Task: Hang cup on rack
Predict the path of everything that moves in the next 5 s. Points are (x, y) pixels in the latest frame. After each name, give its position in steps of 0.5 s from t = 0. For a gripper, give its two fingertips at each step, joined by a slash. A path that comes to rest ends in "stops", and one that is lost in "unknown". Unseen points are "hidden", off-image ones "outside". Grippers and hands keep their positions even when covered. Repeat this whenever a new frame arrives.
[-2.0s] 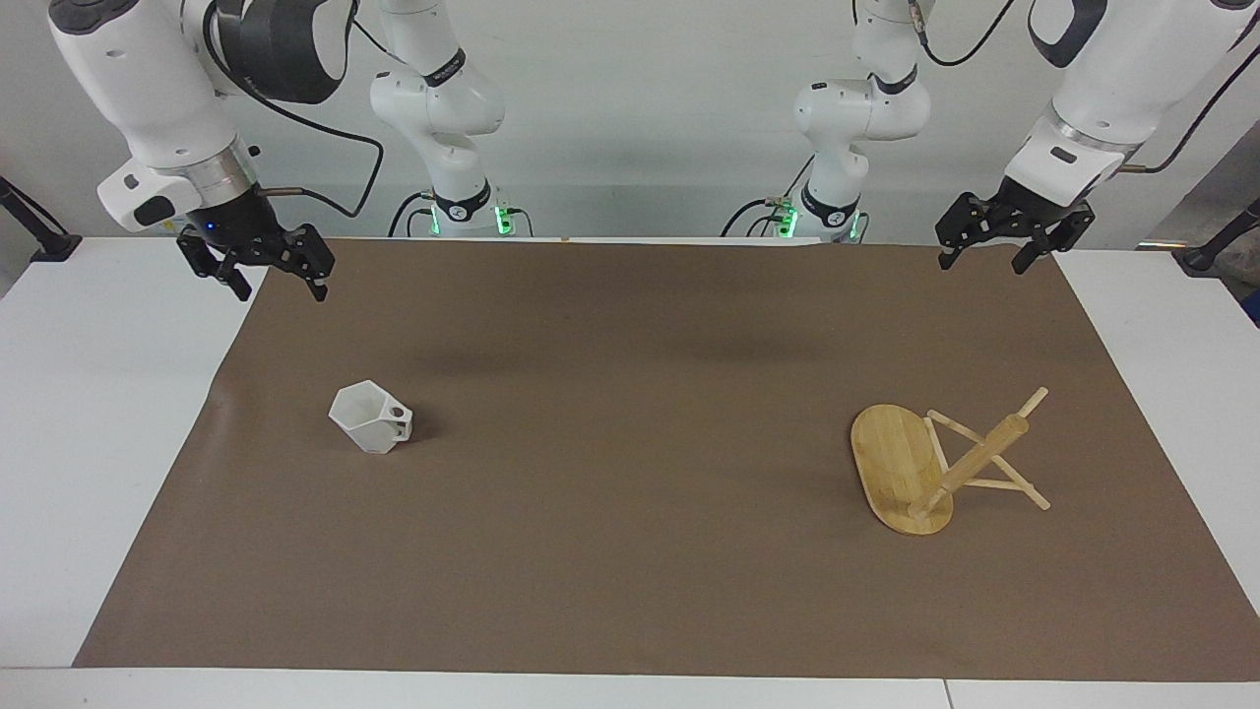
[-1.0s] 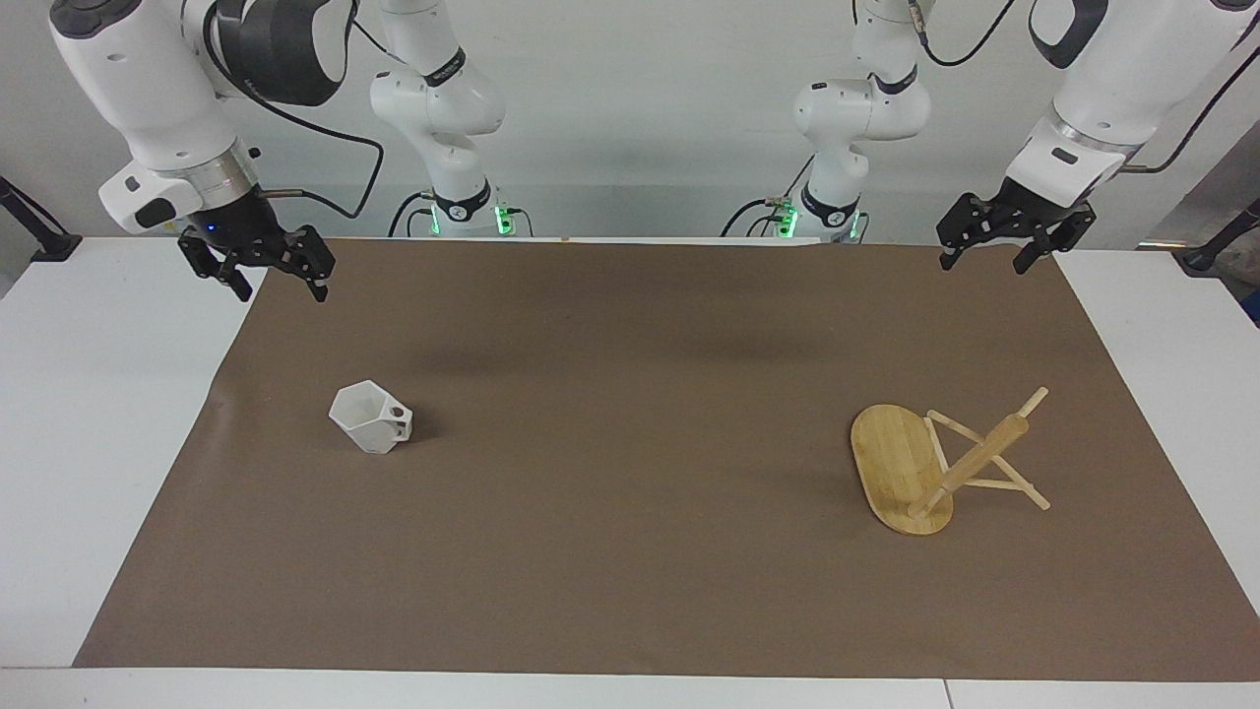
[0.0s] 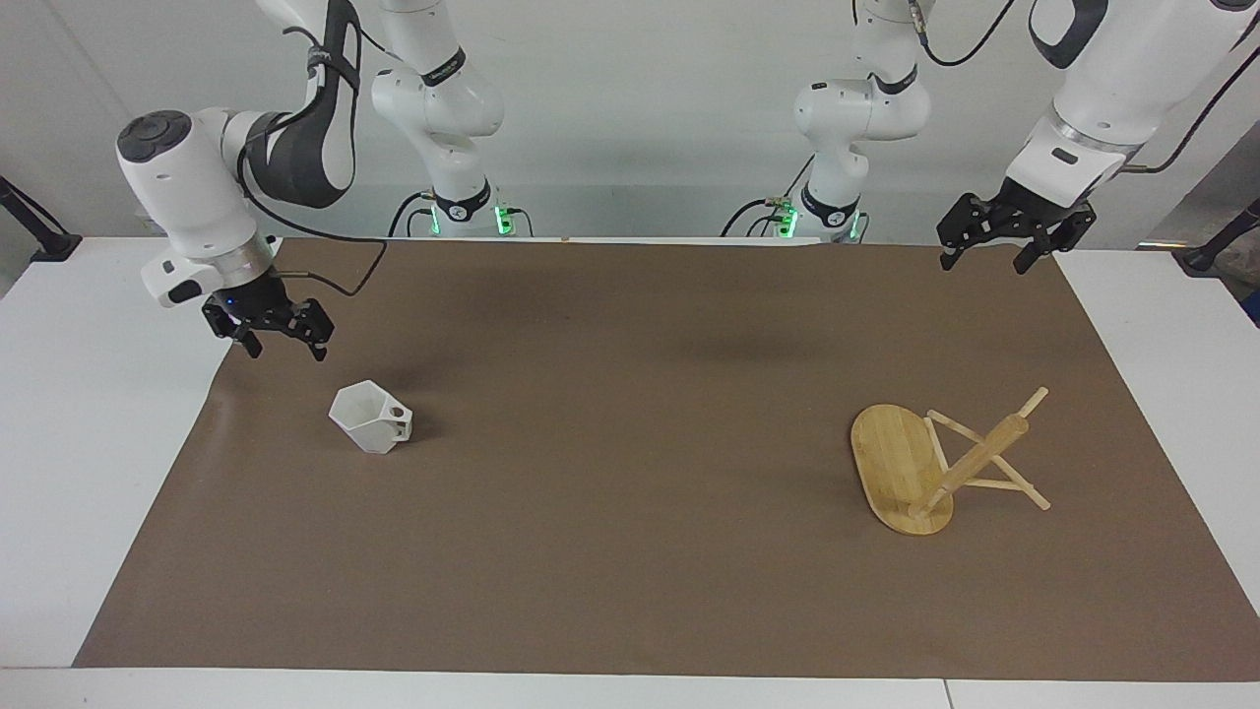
white faceted cup: (370, 416) (370, 416) (370, 416) (369, 416) (363, 418) (360, 416) (391, 396) (461, 361) (560, 316) (658, 270) (727, 254)
robot's left gripper: (950, 263)/(1019, 265) (950, 263)/(1019, 265) (950, 263)/(1020, 265) (950, 263)/(1020, 265) (950, 263)/(1020, 265) (950, 263)/(1020, 265) (950, 263)/(1020, 265) (950, 263)/(1020, 265) (949, 264)/(1018, 267) (920, 271)/(993, 291) (873, 264)/(931, 307)
robot's right gripper: (259, 356)/(320, 359) (264, 389)/(323, 392) (284, 404)/(341, 408) (290, 417)/(346, 422) (310, 423)/(334, 425) (325, 421)/(329, 421) (326, 399)/(329, 399) (396, 369)/(398, 368) (527, 332)/(529, 330) (625, 288)/(627, 286) (698, 277)/(701, 275)

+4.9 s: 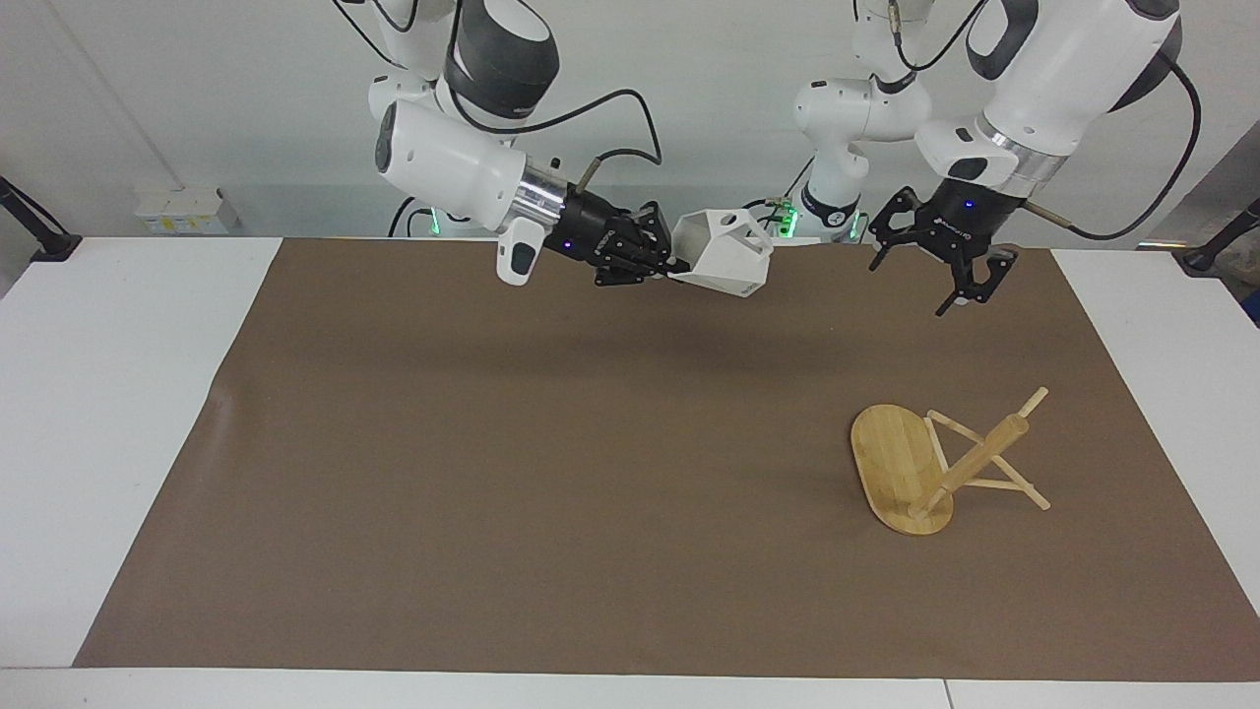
white faceted cup: (721, 252) (750, 262) (754, 272) (758, 270) (760, 270) (759, 269) (757, 267) (756, 266) (756, 268) (773, 283) (808, 317)
robot's left gripper: (879, 269)/(941, 308) (831, 247)/(876, 297) (790, 235)/(821, 286) (776, 248)/(805, 298) (772, 256)/(800, 307) (771, 256)/(799, 307) (771, 267)/(792, 305) (771, 267)/(792, 305) (765, 266)/(787, 303) (785, 272)/(814, 308) (811, 290)/(849, 318)
robot's right gripper: (682, 275)/(684, 273) (714, 284)/(716, 282) (719, 293)/(720, 291) (725, 290)/(727, 288) (725, 290)/(727, 288) (725, 291)/(727, 289) (724, 290)/(726, 289) (724, 291)/(726, 289) (712, 298)/(738, 276) (698, 302)/(741, 264) (642, 327)/(691, 288)

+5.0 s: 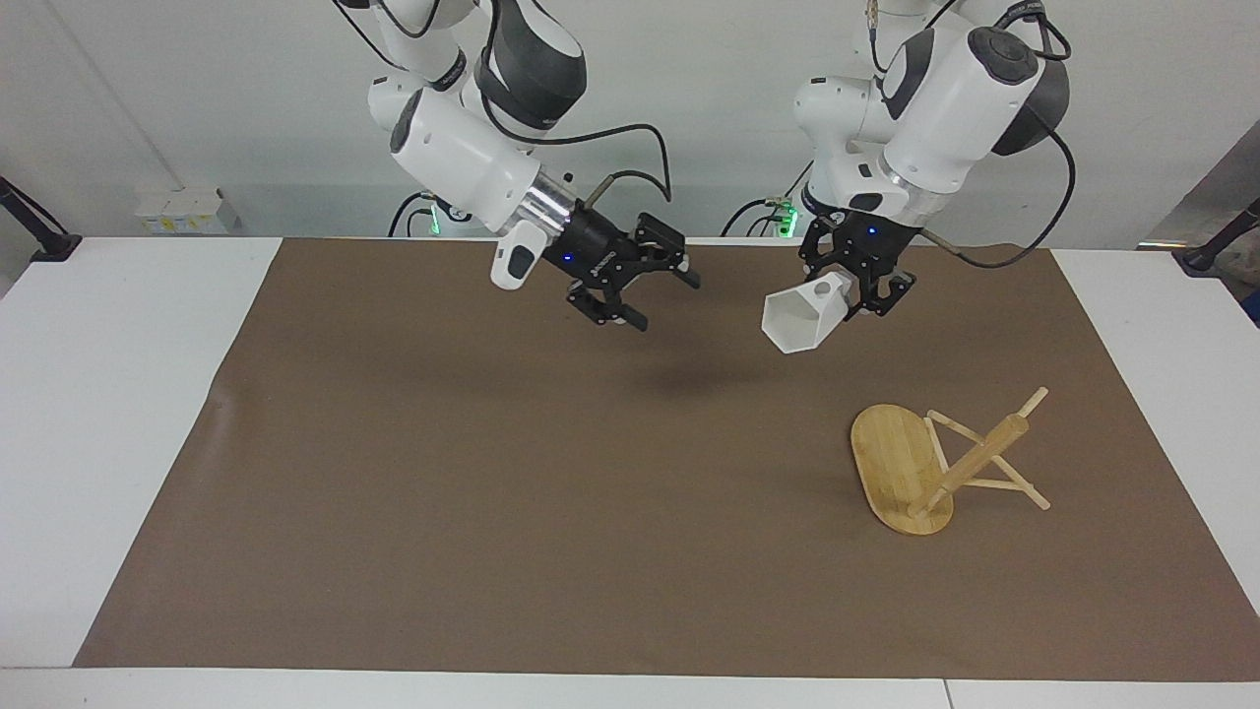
white faceted cup: (805, 313) (849, 369) (868, 400) (892, 418) (906, 429) (919, 437) (931, 439) (937, 441) (939, 461) stops
robot's left gripper: (808, 288)/(846, 317) (840, 343)/(883, 365) (848, 373)/(892, 392) (872, 387)/(917, 402) (872, 398)/(917, 412) (876, 409)/(915, 412) (887, 411)/(925, 411) (893, 413)/(930, 411) (903, 398)/(954, 396) (962, 342)/(1025, 347) (979, 285)/(1050, 290)
robot's right gripper: (651, 323)/(699, 284) (458, 377)/(524, 351) (297, 383)/(371, 368) (213, 350)/(289, 346) (234, 303)/(305, 302) (263, 295)/(335, 292) (254, 294)/(326, 292) (235, 297)/(307, 297) stops

